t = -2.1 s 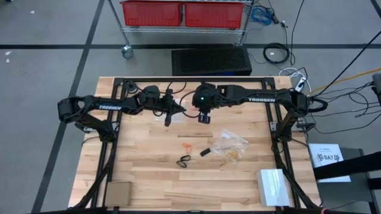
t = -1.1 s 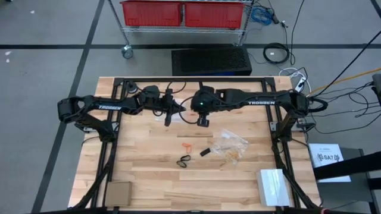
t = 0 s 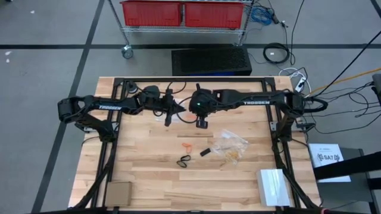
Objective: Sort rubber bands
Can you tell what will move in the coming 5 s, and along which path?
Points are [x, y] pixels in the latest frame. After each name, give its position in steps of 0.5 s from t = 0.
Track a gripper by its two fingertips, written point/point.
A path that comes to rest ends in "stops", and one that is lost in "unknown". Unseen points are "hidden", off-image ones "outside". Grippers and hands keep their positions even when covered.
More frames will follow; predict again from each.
orange rubber band: [187, 147] [187, 147] [187, 147] [187, 147] hidden hidden hidden [191, 121] hidden hidden hidden
orange rubber band: [193, 115] hidden [195, 118] [194, 120] [194, 122] [194, 122] [194, 122] [193, 122] hidden hidden hidden
clear bag with orange bands: [196, 114] [196, 114] [196, 116] [196, 118] [197, 120] [197, 121] stops
robot's right gripper: [195, 111]/[195, 111] [192, 118]/[193, 113] [198, 119]/[199, 114] [192, 149]/[192, 142] [191, 153]/[191, 148] [191, 137]/[191, 137] [196, 116]/[196, 116] [194, 116]/[194, 116] [192, 123]/[193, 117] [195, 117]/[195, 117] [192, 121]/[192, 121]

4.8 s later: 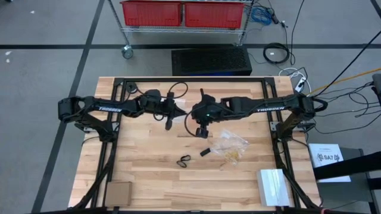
orange rubber band: hidden hidden hidden hidden hidden [196, 136] [196, 134] [195, 132] [196, 131] [195, 131] [194, 128]
orange rubber band: hidden hidden hidden hidden hidden [195, 137] [195, 134] [195, 133] [195, 132] [195, 132] [193, 128]
clear bag with orange bands: [196, 121] [196, 126] [196, 127] [196, 129] [197, 130] [197, 131] [197, 130] [197, 130] [198, 128] [197, 126] [197, 122]
robot's left gripper: [187, 114]/[187, 114] [188, 120]/[188, 120] [188, 120]/[188, 120] [187, 123]/[187, 123] [187, 125]/[187, 125] [187, 127]/[187, 127] [187, 126]/[187, 126] [188, 124]/[188, 124] [188, 121]/[188, 121] stops
robot's right gripper: [193, 119]/[193, 119] [191, 122]/[191, 122] [191, 128]/[191, 128] [194, 128]/[194, 128] [197, 126]/[197, 126] [197, 124]/[197, 124] [196, 127]/[196, 127] [194, 130]/[195, 126] [196, 131]/[197, 126] [197, 124]/[197, 124] [208, 120]/[208, 120]

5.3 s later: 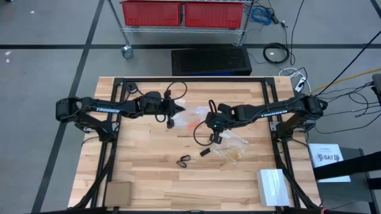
orange rubber band: [193, 125] [193, 126] [193, 126] [194, 125] [193, 125] [191, 129] [194, 129] [195, 134] [195, 129] stops
orange rubber band: [192, 126] [192, 126] [192, 126] [193, 124] [193, 124] [191, 127] [193, 127] [194, 133] [194, 129] stops
clear bag with orange bands: [196, 119] [199, 121] [201, 123] [201, 127] stops
robot's left gripper: [185, 110]/[185, 110] [186, 109]/[186, 109] [200, 127]/[200, 131] [200, 121]/[199, 128] [194, 114]/[193, 121] [192, 111]/[192, 117] [192, 112]/[192, 117] [193, 118]/[191, 125] [193, 123]/[190, 129] [194, 120]/[193, 125] [194, 121]/[194, 122]
robot's right gripper: [212, 125]/[212, 125] [211, 127]/[211, 127] [215, 133]/[215, 133] [211, 134]/[214, 130] [212, 135]/[218, 132] [211, 126]/[211, 126] [208, 122]/[208, 122] stops

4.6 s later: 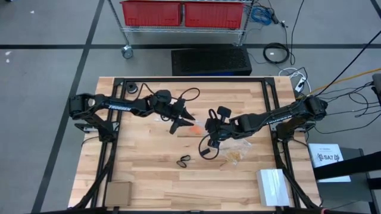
orange rubber band: [196, 130] [195, 129] [195, 130] [195, 131] [196, 131] [198, 130] [195, 128] [203, 139] [202, 141] [202, 141] [198, 134]
orange rubber band: [195, 129] [193, 128] [194, 129] [194, 130] [194, 131] [196, 130] [194, 127] [202, 138] [201, 140] [201, 140] [197, 133]
clear bag with orange bands: [200, 127] [199, 127] [199, 128] [199, 128] [200, 128] [201, 127] [201, 126] [208, 136] [207, 137] [207, 137] [204, 131]
robot's left gripper: [195, 120]/[193, 125] [194, 121]/[194, 121] [194, 124]/[194, 124] [195, 124]/[195, 124] [195, 123]/[195, 123] [194, 119]/[194, 119] [194, 116]/[194, 116] [194, 118]/[194, 119] [196, 120]/[195, 126] [198, 121]/[197, 128] [199, 126]/[199, 128]
robot's right gripper: [208, 125]/[208, 125] [207, 126]/[207, 126] [197, 128]/[199, 123] [197, 125]/[198, 121] [197, 123]/[197, 122] [202, 124]/[202, 124] [212, 129]/[212, 129] [217, 132]/[217, 132] [215, 132]/[216, 132] [215, 132]/[215, 132] [212, 131]/[212, 131]

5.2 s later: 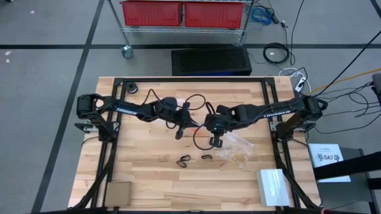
orange rubber band: [196, 131] [196, 130] [195, 130] [192, 131] [191, 139] stops
orange rubber band: [195, 130] [195, 129] [193, 129] [191, 130] [190, 139] stops
empty clear zip bag: [170, 111] [170, 111] [170, 111] [170, 111] [170, 111] [170, 111] [170, 111] [171, 110] [174, 112] [178, 113] [179, 114]
robot's left gripper: [199, 126]/[199, 126] [198, 122]/[198, 122] [198, 120]/[198, 121] [198, 114]/[198, 119] [181, 114]/[180, 118] [161, 117]/[161, 122] [163, 119]/[162, 124] [164, 120]/[164, 120] [165, 116]/[165, 116] [171, 115]/[171, 115] [172, 115]/[172, 115]
robot's right gripper: [211, 129]/[211, 129] [219, 128]/[219, 128] [222, 128]/[222, 126] [220, 125]/[223, 119] [213, 128]/[216, 121] [208, 128]/[210, 121] [208, 128]/[210, 120] [208, 127]/[210, 121] [203, 134]/[204, 130] [185, 122]/[187, 114] [181, 116]/[181, 115]

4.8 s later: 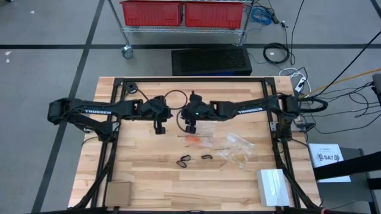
robot's left gripper: [171, 115]/[171, 115] [172, 113]/[173, 114] [167, 99]/[168, 103] [164, 107]/[163, 111] [162, 110]/[161, 115] [164, 108]/[164, 112] [165, 110]/[165, 113] [166, 113]/[166, 113] stops
robot's right gripper: [181, 117]/[182, 111] [180, 116]/[180, 115] [181, 117]/[181, 117] [185, 112]/[185, 112] [182, 114]/[182, 114] [182, 115]/[182, 115] [182, 114]/[182, 114] [183, 116]/[184, 112] [173, 117]/[174, 111] [168, 113]/[168, 108] [173, 111]/[173, 111]

